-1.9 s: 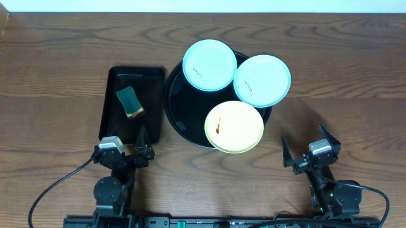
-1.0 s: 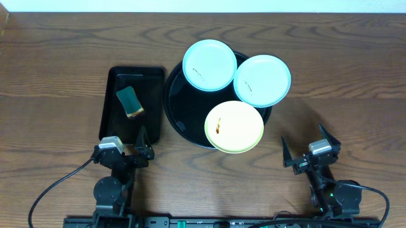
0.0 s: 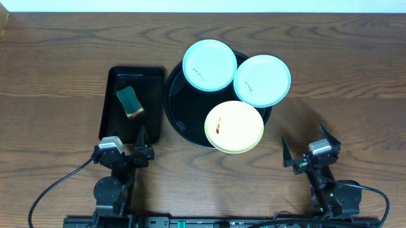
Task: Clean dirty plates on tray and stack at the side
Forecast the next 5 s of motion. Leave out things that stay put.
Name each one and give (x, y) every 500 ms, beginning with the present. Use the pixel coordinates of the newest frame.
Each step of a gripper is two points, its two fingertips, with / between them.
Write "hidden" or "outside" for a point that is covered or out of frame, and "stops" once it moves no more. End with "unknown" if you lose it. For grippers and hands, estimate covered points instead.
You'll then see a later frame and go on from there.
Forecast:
robot's right gripper: (282, 136)/(317, 125) (282, 136)/(317, 125) (282, 136)/(317, 125) (282, 136)/(316, 125) (291, 132)/(328, 121) (296, 90)/(333, 84) (289, 101)/(307, 104) (271, 121)/(285, 124) (273, 144)/(279, 146) (262, 134)/(271, 137) (258, 133)/(266, 136)

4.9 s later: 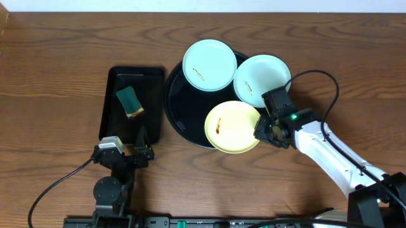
yellow plate: (234, 127) (234, 127) (234, 127) (234, 127) (234, 127) (234, 125) (233, 117) (235, 116) stops
robot's left gripper: (116, 132)/(143, 128) (116, 132)/(143, 128) (116, 132)/(143, 128) (116, 132)/(143, 128) (116, 132)/(143, 128) (116, 132)/(143, 128) (116, 132)/(143, 128) (116, 139)/(143, 134) (103, 114)/(136, 106) (113, 103)/(141, 95) (120, 106)/(144, 97)
robot's right gripper: (258, 132)/(267, 136) (260, 133)/(265, 136) (261, 133)/(265, 135) (258, 132)/(262, 134) (260, 136)/(263, 138) (261, 135)/(261, 135) (261, 117)/(261, 117) (262, 114)/(262, 114) (260, 105)/(260, 105) (260, 110)/(260, 110) (260, 110)/(260, 110)

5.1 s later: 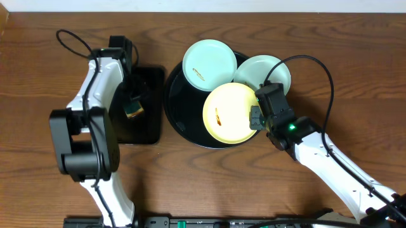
green and yellow sponge: (130, 102) (133, 101) (134, 99) (135, 103) (135, 108) (133, 101) (130, 90) (129, 80) (129, 84) (131, 84) (138, 81)
robot's left gripper: (118, 108)/(142, 99) (129, 110)/(147, 104) (130, 108)/(149, 102) (130, 108)/(143, 102) (127, 117)/(145, 111) (136, 114)/(137, 114) (127, 84)/(129, 84) (127, 82)/(129, 82) (121, 82)/(123, 82) (125, 82)/(127, 82) (133, 78)/(135, 78)

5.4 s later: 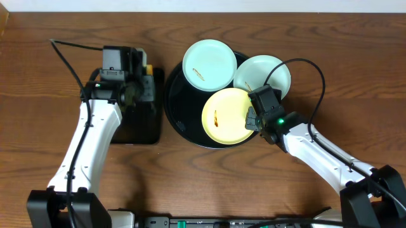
green and yellow sponge: (143, 78) (147, 87) (145, 87) (179, 98) (213, 108) (215, 112) (218, 115) (221, 117) (219, 114) (218, 112) (218, 111)
robot's left gripper: (147, 86)/(148, 86) (145, 96)/(146, 96) (142, 94)/(144, 94) (180, 97)/(181, 98) (211, 116)/(212, 116) (219, 125)/(220, 126) (218, 126)/(219, 127) (216, 125)/(217, 125) (215, 121)/(217, 121) (214, 117)/(216, 118) (214, 115)/(215, 116)

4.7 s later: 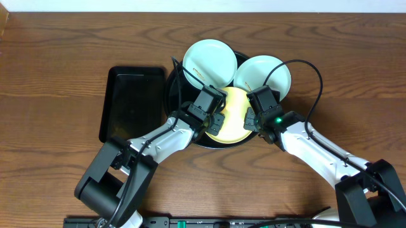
yellow plate: (229, 115) (229, 115) (229, 115) (229, 115) (228, 115) (228, 115) (228, 116) (229, 113) (229, 100) (228, 91) (224, 86)
green and yellow sponge: (218, 111) (218, 111) (218, 110) (217, 108) (216, 106) (217, 103) (218, 94) (209, 85) (156, 85) (133, 91) (131, 101)
robot's left gripper: (214, 116)/(215, 116) (214, 115)/(215, 116) (214, 113)/(215, 114) (213, 111)/(214, 112) (213, 106)/(214, 107) (214, 103)/(215, 104) (218, 95)/(219, 96) (217, 85)/(218, 86) (153, 82)/(155, 82) (128, 103)/(129, 102) (133, 109)/(134, 108)
robot's right gripper: (256, 118)/(256, 118) (256, 118)/(256, 118) (256, 118)/(256, 118) (256, 118)/(256, 118) (256, 118)/(256, 118) (256, 117)/(256, 117) (255, 117)/(255, 117) (255, 117)/(255, 117) (258, 100)/(258, 100) (241, 72)/(241, 72) (232, 75)/(232, 75)

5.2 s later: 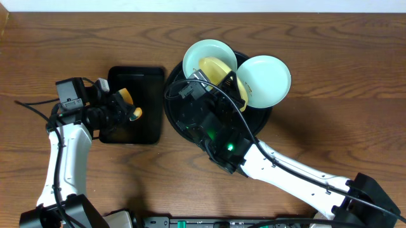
yellow plate: (223, 84) (229, 89) (270, 75) (306, 71) (324, 84) (327, 87) stops
robot's right gripper: (233, 74)/(233, 74) (248, 71)/(248, 71) (294, 60)/(294, 60) (365, 75)/(365, 75) (353, 86)/(366, 94) (347, 64)/(366, 70) (294, 57)/(315, 54) (285, 63)/(303, 59) (290, 68)/(296, 67) (284, 77)/(290, 76) (284, 77)/(284, 77)

